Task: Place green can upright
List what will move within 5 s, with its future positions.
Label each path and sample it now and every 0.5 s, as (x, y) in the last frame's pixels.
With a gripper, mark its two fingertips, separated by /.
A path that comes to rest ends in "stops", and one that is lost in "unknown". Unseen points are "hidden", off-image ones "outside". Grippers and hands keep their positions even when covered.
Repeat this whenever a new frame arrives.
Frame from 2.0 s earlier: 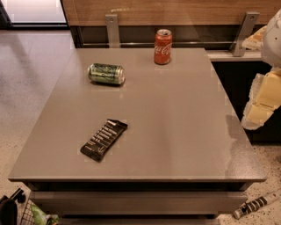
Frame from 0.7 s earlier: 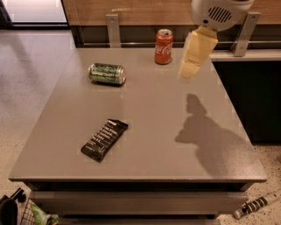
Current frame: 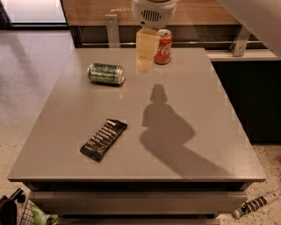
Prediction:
robot gripper: (143, 75)/(150, 37) (127, 71)/(133, 36) (119, 69)/(125, 35) (107, 64)/(116, 33) (97, 67)/(108, 37) (90, 75)/(101, 45) (89, 86)/(99, 54) (92, 89)/(98, 57) (100, 86)/(103, 55) (99, 84)/(105, 54) (96, 84)/(107, 53)

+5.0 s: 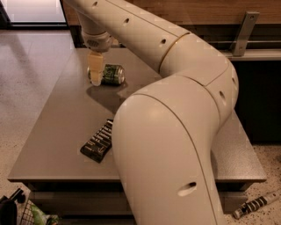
green can: (107, 74) (107, 74) (107, 74) (107, 74) (105, 75) (104, 77) (105, 77) (111, 71) (122, 62) (123, 58) (125, 53)
robot gripper: (96, 84)/(107, 53) (95, 88)/(108, 56) (94, 91)/(108, 59) (95, 90)/(106, 64) (96, 88)/(104, 68) (98, 86)/(104, 70) (98, 87)/(105, 70) (105, 81)/(111, 65) (115, 73)/(122, 57) (116, 68)/(122, 51) (117, 64)/(122, 45)

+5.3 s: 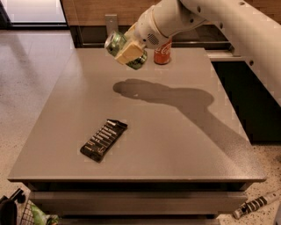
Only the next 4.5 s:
green can: (126, 50) (116, 53) (107, 56) (100, 60) (101, 66) (102, 72) (107, 76) (113, 76) stops
robot gripper: (118, 61)/(122, 41) (108, 63)/(112, 44) (97, 65)/(102, 47) (91, 68)/(96, 50) (91, 72)/(97, 56) (91, 76)/(99, 61) (96, 79)/(105, 65) (102, 80)/(111, 66) stops

